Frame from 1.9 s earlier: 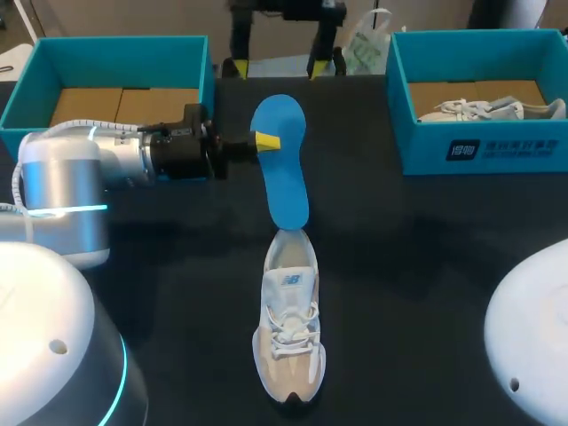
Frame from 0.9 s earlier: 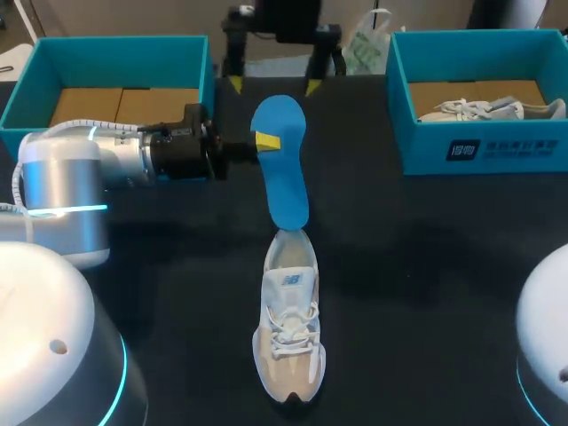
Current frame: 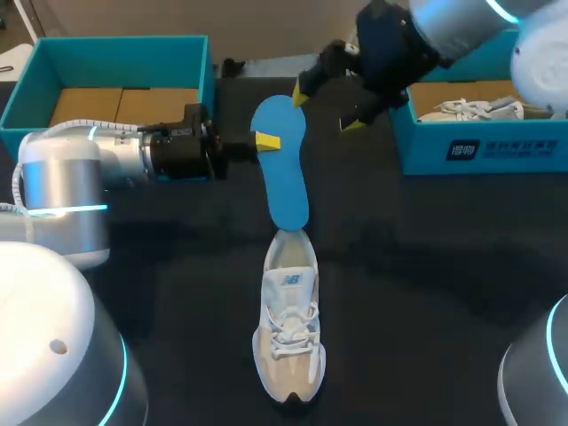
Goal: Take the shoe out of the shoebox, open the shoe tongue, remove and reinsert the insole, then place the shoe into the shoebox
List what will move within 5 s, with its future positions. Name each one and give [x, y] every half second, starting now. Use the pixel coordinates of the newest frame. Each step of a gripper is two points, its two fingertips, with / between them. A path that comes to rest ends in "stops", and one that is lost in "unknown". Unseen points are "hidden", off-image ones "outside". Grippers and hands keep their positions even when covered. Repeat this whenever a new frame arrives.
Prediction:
blue and black insole: [282, 158] [282, 158] [282, 158] [272, 152] [251, 119] [241, 107] [233, 111] [238, 125] [246, 139] [253, 149] [261, 154]
robot's left gripper: [279, 146]/[279, 144] [279, 146]/[279, 144] [279, 146]/[279, 144] [270, 143]/[270, 142] [248, 120]/[248, 120] [244, 119]/[244, 120] [231, 128]/[231, 130] [238, 132]/[238, 136] [240, 135]/[241, 138] [249, 139]/[249, 142] [259, 150]/[259, 152]
robot's right gripper: [296, 106]/[338, 126] [307, 115]/[334, 141] [316, 124]/[326, 155] [318, 123]/[326, 159] [319, 122]/[327, 158] [319, 122]/[327, 158] [318, 121]/[326, 157] [319, 122]/[327, 158] [318, 121]/[326, 158] [318, 121]/[326, 157] [314, 126]/[322, 162]

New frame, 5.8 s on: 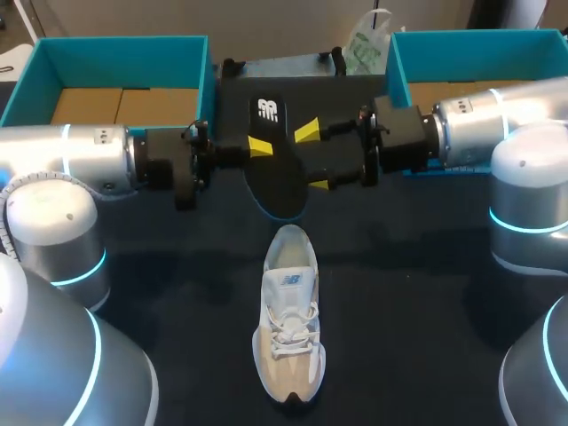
blue and black insole: [273, 162] [278, 160] [282, 159] [286, 158] [286, 159] [286, 160] [286, 162] [289, 162] [298, 160] [300, 159] [302, 161]
robot's left gripper: [271, 152]/[271, 154] [276, 151]/[275, 153] [281, 150]/[281, 152] [284, 149]/[284, 151] [284, 149]/[284, 151] [283, 151]/[283, 153] [283, 153]/[283, 155] [274, 143]/[272, 166] [250, 132]/[243, 176] [242, 151]/[230, 201] [239, 150]/[223, 203]
robot's right gripper: [295, 141]/[304, 178] [285, 153]/[291, 180] [282, 162]/[286, 179] [281, 165]/[285, 180] [282, 166]/[285, 181] [282, 166]/[285, 179] [282, 171]/[283, 174] [286, 172]/[287, 174] [296, 171]/[296, 173] [298, 177]/[298, 178] [299, 178]/[300, 179]

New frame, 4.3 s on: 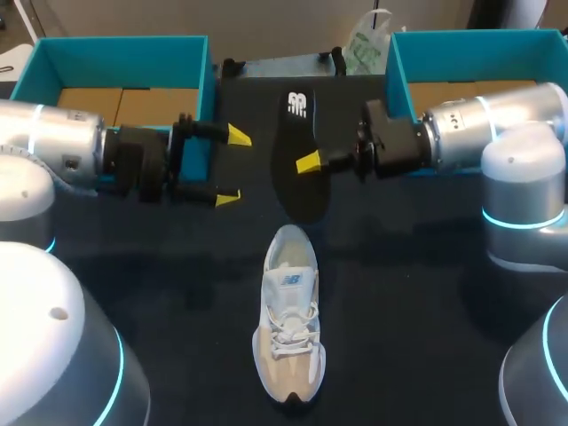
blue and black insole: [299, 157] [301, 162] [304, 160] [306, 162] [308, 164] [304, 168] [300, 170] [297, 173] [294, 176] [293, 184] [294, 193]
robot's left gripper: [249, 145]/[239, 193] [236, 151]/[223, 204] [238, 166]/[220, 216] [234, 199]/[218, 246] [239, 220]/[230, 264] [249, 222]/[240, 263] [251, 237]/[243, 278] [253, 241]/[244, 282] stops
robot's right gripper: [297, 170]/[298, 171] [299, 179]/[300, 179] [302, 177]/[302, 177] [302, 183]/[302, 183] [304, 186]/[304, 186] [301, 191]/[302, 191] [295, 195]/[296, 195] [293, 197]/[293, 197] [287, 200]/[287, 200] [283, 207]/[284, 207] [287, 217]/[287, 217]

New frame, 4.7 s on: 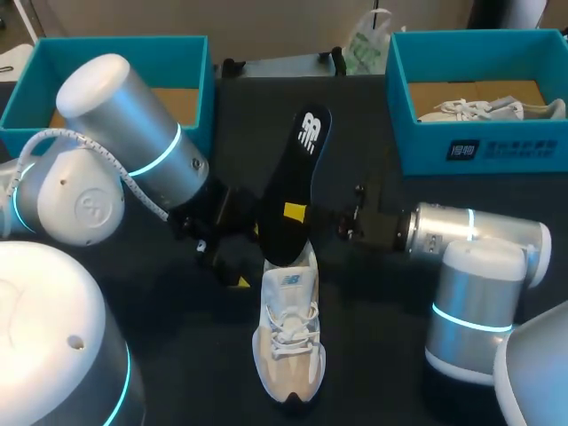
blue and black insole: [293, 187] [295, 197] [297, 206] [296, 218] [294, 229] [292, 238] [290, 243] [288, 242] [286, 239] [286, 239] [287, 249]
robot's right gripper: [285, 210]/[285, 210] [290, 218]/[290, 218] [291, 228]/[291, 227] [291, 238]/[292, 238] [291, 254]/[292, 253] [290, 268]/[290, 267] [289, 274]/[289, 274] [283, 271]/[284, 267] [280, 263]/[282, 258] [278, 237]/[280, 234] [279, 240]/[279, 239]

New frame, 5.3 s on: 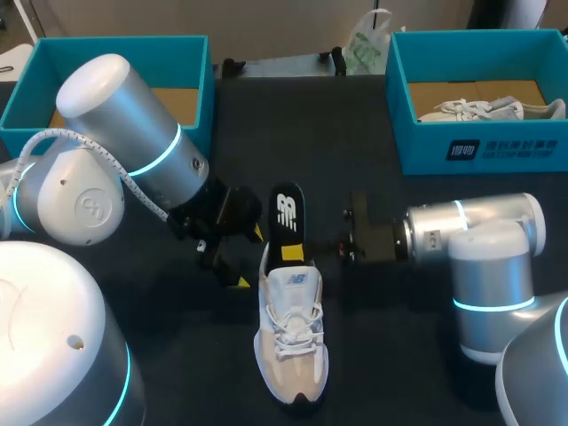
blue and black insole: [289, 262] [289, 269] [288, 271] [288, 277] [288, 284] [288, 291] [288, 296] [290, 307] [291, 311] stops
robot's right gripper: [282, 255]/[283, 255] [279, 264]/[279, 263] [277, 247]/[279, 245] [279, 248]/[280, 248] [281, 270]/[281, 270] [275, 257]/[277, 254] [279, 250]/[279, 250] [280, 270]/[280, 270] [276, 254]/[278, 252] [279, 260]/[279, 260] [274, 265]/[277, 263]

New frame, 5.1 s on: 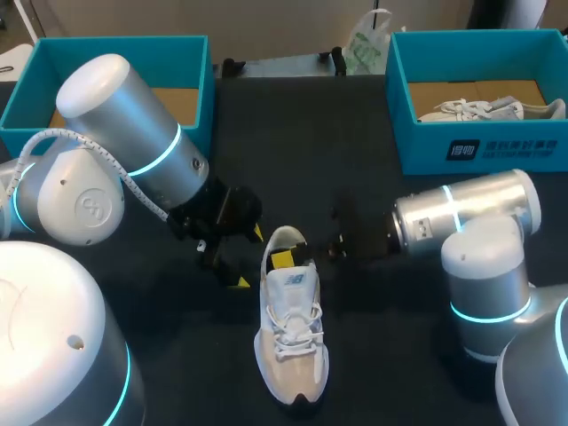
robot's left gripper: [256, 244]/[245, 285] [256, 244]/[244, 285] [248, 241]/[235, 282] [223, 231]/[210, 271] [189, 205]/[175, 245] [166, 174]/[149, 211] [164, 170]/[144, 207] [143, 145]/[113, 178] [144, 143]/[113, 175] [140, 138]/[108, 168] [140, 137]/[108, 168]
robot's right gripper: [273, 264]/[277, 260] [272, 253]/[278, 248] [285, 245]/[290, 241] [293, 221]/[301, 218] [299, 191]/[308, 190] [306, 178]/[306, 177] [305, 182]/[305, 182] [279, 222]/[279, 222] [280, 228]/[280, 228] [287, 252]/[287, 252] [287, 256]/[287, 256]

